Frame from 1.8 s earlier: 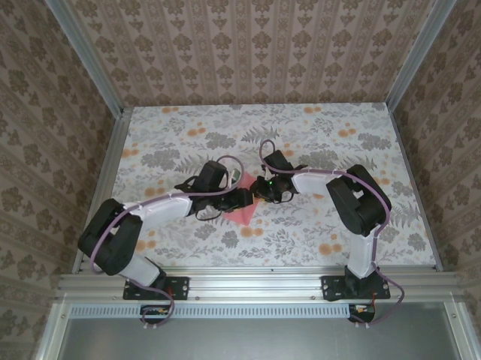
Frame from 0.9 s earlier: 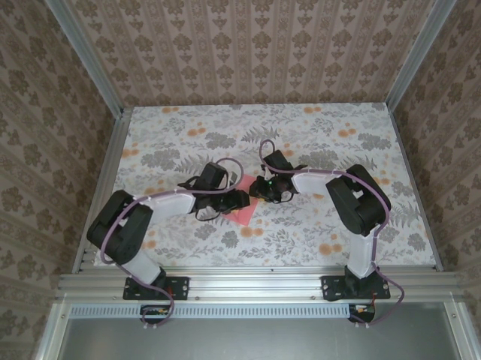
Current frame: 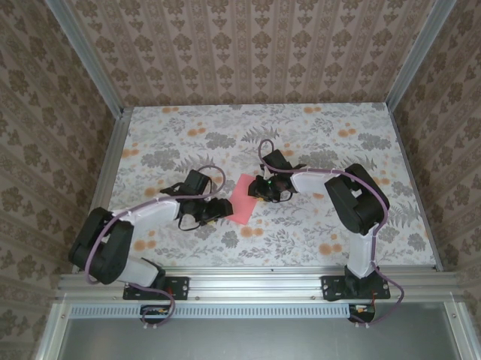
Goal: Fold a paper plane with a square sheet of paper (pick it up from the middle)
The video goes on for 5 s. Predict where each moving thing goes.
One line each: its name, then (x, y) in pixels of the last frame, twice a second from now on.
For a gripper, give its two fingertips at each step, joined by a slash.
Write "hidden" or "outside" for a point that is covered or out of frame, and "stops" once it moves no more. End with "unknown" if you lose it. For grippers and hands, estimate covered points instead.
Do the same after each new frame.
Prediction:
robot's left gripper: (216, 220)/(230, 214) (228, 214)/(238, 210) (231, 212)/(241, 208) (236, 209)/(244, 205) (241, 209)/(248, 205) stops
robot's right gripper: (249, 196)/(254, 198) (249, 196)/(254, 198) (249, 196)/(254, 198) (249, 196)/(254, 198) (249, 196)/(254, 198) (251, 200)/(257, 202) (250, 204)/(256, 206) (248, 206)/(252, 208) (250, 206)/(250, 206) (252, 206)/(253, 206) (254, 207)/(255, 207)

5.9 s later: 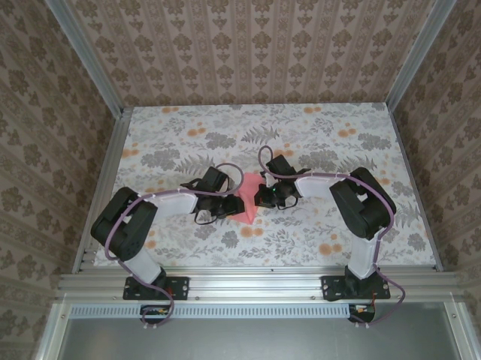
robot's left gripper: (235, 214)/(242, 211) (235, 214)/(241, 212) (235, 214)/(241, 212) (235, 214)/(241, 213) (240, 207)/(246, 205) (249, 202)/(253, 201) (247, 205)/(250, 204) (247, 206)/(249, 206) stops
robot's right gripper: (256, 205)/(256, 205) (257, 204)/(257, 204) (257, 203)/(258, 203) (258, 203)/(259, 203) (258, 204)/(259, 204) (258, 204)/(259, 204) (258, 204)/(258, 204) (258, 203)/(258, 203) (256, 202)/(260, 203) (260, 210)/(262, 211) (251, 216)/(252, 216)

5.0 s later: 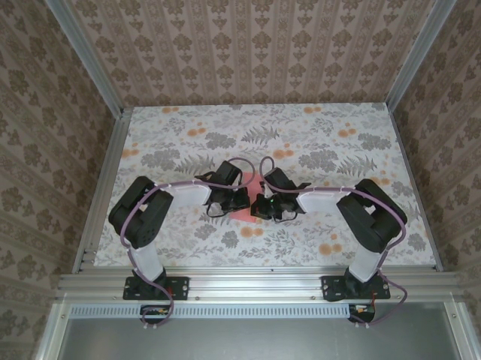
robot's left gripper: (247, 207)/(247, 207) (246, 207)/(247, 207) (246, 207)/(247, 207) (246, 207)/(247, 207) (246, 207)/(247, 207) (246, 207)/(247, 206) (244, 204)/(248, 203) (244, 207)/(246, 206) (244, 207)/(244, 206) (244, 206)/(244, 206) (235, 199)/(236, 198)
robot's right gripper: (251, 215)/(252, 216) (252, 218)/(252, 218) (253, 222)/(254, 223) (258, 215)/(262, 216) (255, 215)/(260, 216) (254, 217)/(256, 217) (254, 215)/(254, 215) (254, 215)/(255, 215) (255, 208)/(256, 209) (252, 217)/(253, 217) (252, 218)/(253, 218)

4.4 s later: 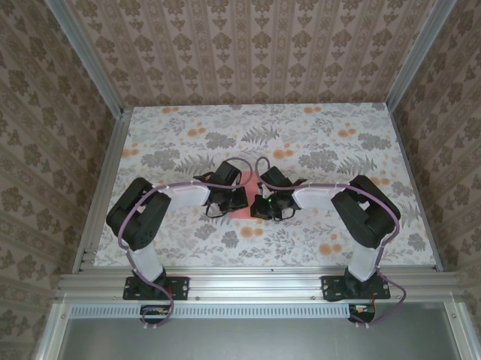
robot's left gripper: (244, 206)/(244, 206) (237, 201)/(238, 201) (233, 192)/(235, 192) (247, 202)/(248, 202) (245, 205)/(246, 204) (230, 195)/(231, 195) (231, 193)/(234, 191) (242, 205)/(244, 205) (240, 203)/(242, 203) (239, 201)/(245, 199) (232, 201)/(240, 198)
robot's right gripper: (252, 217)/(253, 217) (252, 218)/(253, 218) (252, 217)/(253, 218) (252, 218)/(253, 218) (252, 218)/(253, 218) (253, 218)/(254, 218) (253, 218)/(254, 218) (252, 218)/(253, 218) (254, 216)/(259, 217) (256, 200)/(266, 203) (251, 200)/(260, 203)

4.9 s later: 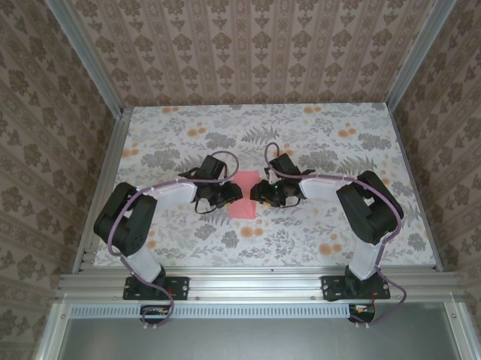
robot's left gripper: (231, 202)/(239, 198) (233, 201)/(240, 197) (232, 202)/(239, 198) (232, 204)/(239, 200) (237, 198)/(245, 194) (239, 201)/(247, 196) (234, 204)/(243, 198) (233, 206)/(242, 201) (238, 204)/(247, 198) (239, 203)/(248, 197) (242, 199)/(250, 193)
robot's right gripper: (251, 200)/(260, 203) (249, 197)/(258, 200) (246, 194)/(256, 197) (247, 193)/(253, 195) (252, 195)/(254, 196) (256, 196)/(257, 197) (253, 195)/(257, 198) (252, 199)/(253, 199) (254, 199)/(254, 199) (257, 195)/(257, 196) (258, 195)/(258, 195)

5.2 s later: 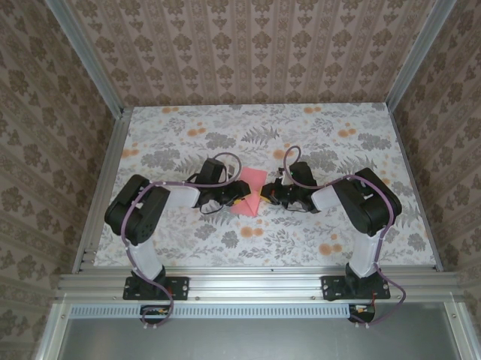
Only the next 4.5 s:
pink paper sheet: (249, 192) (249, 189) (234, 184) (228, 178) (247, 191) (250, 192) (254, 195) (254, 195) (254, 195) (263, 191)
robot's left gripper: (244, 198)/(250, 193) (248, 192)/(248, 192) (230, 183)/(230, 183) (238, 184)/(239, 184) (253, 198)/(257, 201) (265, 191)/(278, 196) (216, 195)/(231, 191) (209, 196)/(223, 191) stops
robot's right gripper: (258, 195)/(258, 195) (259, 193)/(260, 195) (268, 182)/(278, 190) (293, 186)/(310, 196) (310, 188)/(327, 200) (305, 189)/(321, 201) (264, 207)/(281, 218) (246, 211)/(252, 218) (250, 212)/(254, 216) (261, 216)/(261, 216)

